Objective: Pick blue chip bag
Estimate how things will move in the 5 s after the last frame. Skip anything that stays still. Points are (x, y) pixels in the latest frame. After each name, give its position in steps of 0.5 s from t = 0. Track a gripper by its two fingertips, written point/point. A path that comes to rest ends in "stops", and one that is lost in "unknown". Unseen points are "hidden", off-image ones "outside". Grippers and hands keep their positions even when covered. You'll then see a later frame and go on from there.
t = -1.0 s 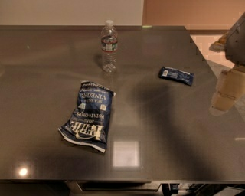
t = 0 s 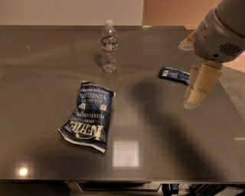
blue Kettle chip bag: (90, 117) (90, 117) (90, 117) (90, 117) (90, 117) (90, 117) (90, 117) (92, 123) (93, 122) (98, 113) (101, 101)
robot gripper: (188, 107)/(180, 47) (164, 112)/(155, 53) (141, 116)/(130, 58) (122, 120)/(112, 64) (112, 122)/(106, 69) (103, 123)/(101, 73) (98, 121)/(98, 80) (97, 110)/(97, 95) (97, 101)/(96, 96) (104, 92)/(102, 87) (109, 80)/(107, 76)

